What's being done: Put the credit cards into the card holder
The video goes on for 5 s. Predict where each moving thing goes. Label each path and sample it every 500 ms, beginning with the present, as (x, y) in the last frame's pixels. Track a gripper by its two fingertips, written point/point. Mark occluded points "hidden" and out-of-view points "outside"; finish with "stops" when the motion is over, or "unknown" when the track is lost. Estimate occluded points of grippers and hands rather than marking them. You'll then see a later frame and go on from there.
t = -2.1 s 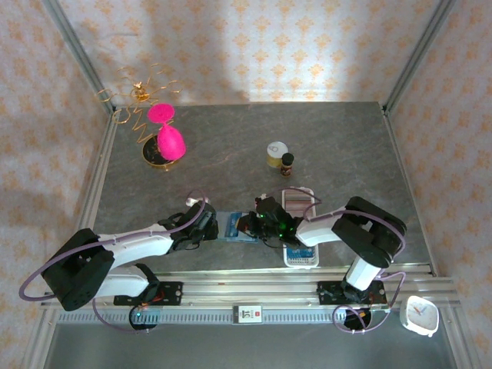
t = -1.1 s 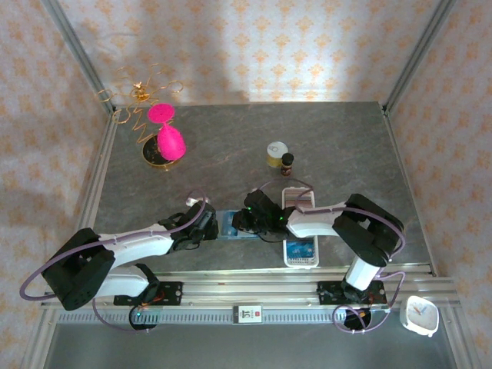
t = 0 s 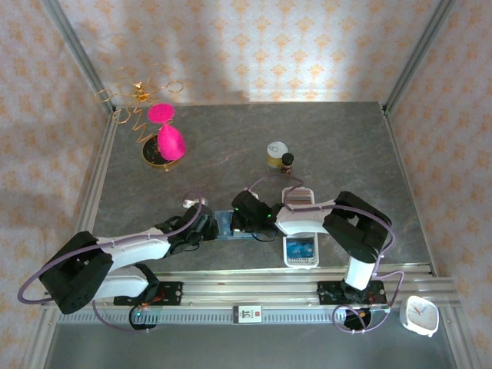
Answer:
robot's right gripper: (235, 222)/(235, 222) (235, 222)/(235, 222) (235, 222)/(235, 222) (234, 222)/(235, 222) (233, 224)/(233, 224) (231, 225)/(231, 225) (232, 217)/(235, 218) (241, 222)/(248, 224) (242, 224)/(249, 225) (237, 223)/(245, 225) (231, 223)/(239, 225)

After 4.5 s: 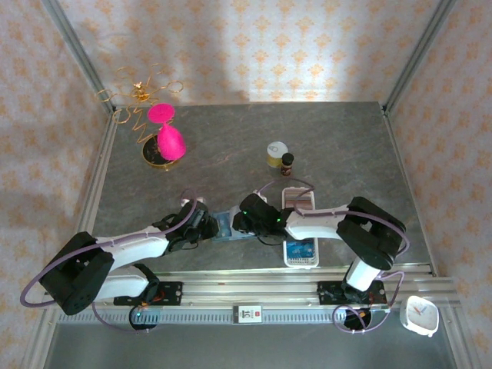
robot's left gripper: (211, 228)/(216, 226) (211, 227)/(218, 225) (205, 223)/(213, 221) (220, 209)/(228, 207) (225, 212)/(232, 210) (223, 215)/(229, 213) (222, 217)/(228, 216) (221, 218)/(227, 217) (221, 218)/(227, 217) (218, 213)/(228, 210) (196, 207)/(210, 201)
robot's right gripper: (236, 223)/(244, 225) (231, 223)/(238, 225) (228, 221)/(234, 223) (231, 222)/(234, 224) (231, 223)/(234, 224) (231, 225)/(234, 226) (237, 215)/(246, 218) (238, 224)/(247, 227) (235, 226)/(242, 228) (230, 225)/(236, 227) (215, 229)/(225, 231)

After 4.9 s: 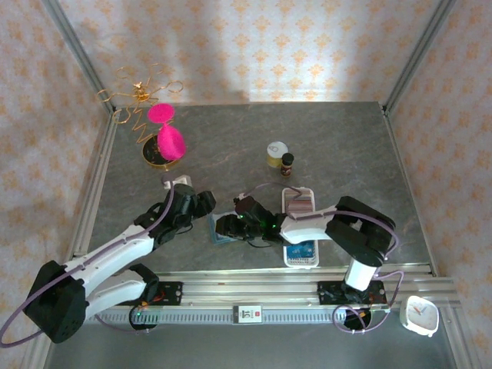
robot's left gripper: (197, 203)/(211, 197) (205, 214)/(215, 211) (209, 222)/(219, 219) stops
robot's right gripper: (217, 227)/(225, 229) (214, 229)/(227, 231) (232, 212)/(251, 213) (243, 214)/(260, 213) (256, 217)/(258, 217) (262, 222)/(265, 222) (252, 205)/(268, 202) (284, 231)/(295, 202) (301, 247)/(302, 218) stops

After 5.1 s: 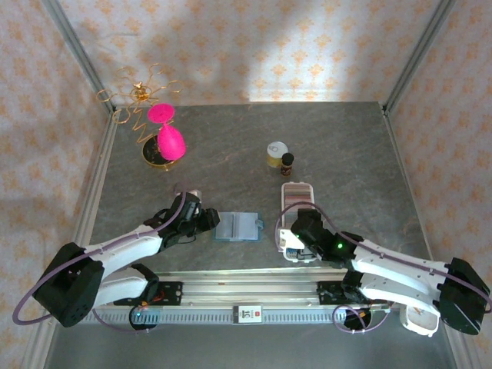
robot's right gripper: (300, 242)/(301, 215) (302, 236)/(304, 210) (303, 232)/(305, 209) (302, 229)/(305, 209) (302, 230)/(303, 220) (302, 227)/(302, 220) (302, 235)/(303, 213) (300, 232)/(301, 217) (301, 229)/(301, 219) (301, 227)/(301, 220) (301, 224)/(301, 220)

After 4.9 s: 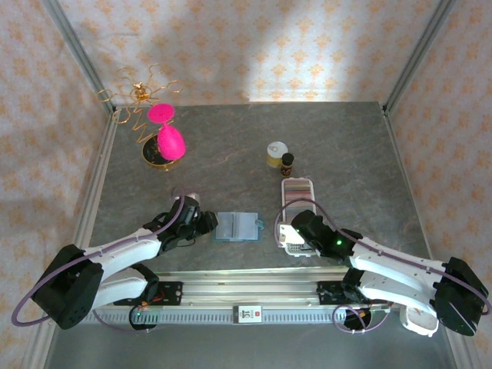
blue credit card: hidden hidden hidden hidden hidden hidden (267, 209) (263, 203) stops
dark credit card: hidden hidden hidden hidden hidden hidden (300, 237) (296, 236) (274, 230) (253, 224) (244, 220)
robot's left gripper: (207, 222)/(215, 219) (208, 223)/(216, 220) (209, 224)/(216, 221) (209, 224)/(216, 221) (209, 224)/(217, 221) (210, 221)/(218, 218) (210, 220)/(218, 217) (212, 217)/(220, 214) (214, 216)/(222, 214) (215, 223)/(226, 221) (214, 227)/(224, 225)
robot's right gripper: (301, 225)/(301, 220) (302, 224)/(302, 221) (303, 223)/(303, 220) (303, 221)/(303, 220) (303, 220)/(303, 220) (289, 211)/(289, 211) (283, 205)/(283, 205) (294, 208)/(294, 208) (273, 196)/(273, 195) (248, 221)/(248, 221) (246, 219)/(246, 219)

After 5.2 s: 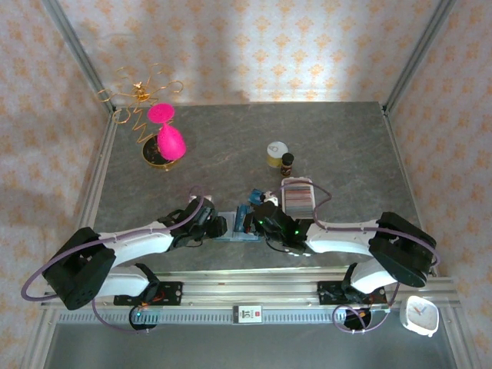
dark credit card: (243, 218) (248, 201) (267, 208) stops
robot's left gripper: (214, 226)/(224, 225) (213, 223)/(223, 221) (234, 215)/(243, 216) (252, 211)/(255, 218) (277, 219)/(278, 225) (282, 220)/(283, 226) (283, 223)/(283, 226) (285, 227)/(285, 227) (284, 230)/(284, 231) (287, 228)/(287, 228) (282, 218)/(282, 218)
robot's right gripper: (246, 219)/(246, 219) (253, 202)/(253, 202) (297, 214)/(297, 214) (306, 226)/(306, 226) (303, 227)/(303, 227) (301, 227)/(301, 227) (301, 229)/(301, 228) (302, 231)/(302, 231) (302, 236)/(303, 235) (306, 239)/(307, 232) (302, 232)/(306, 216)

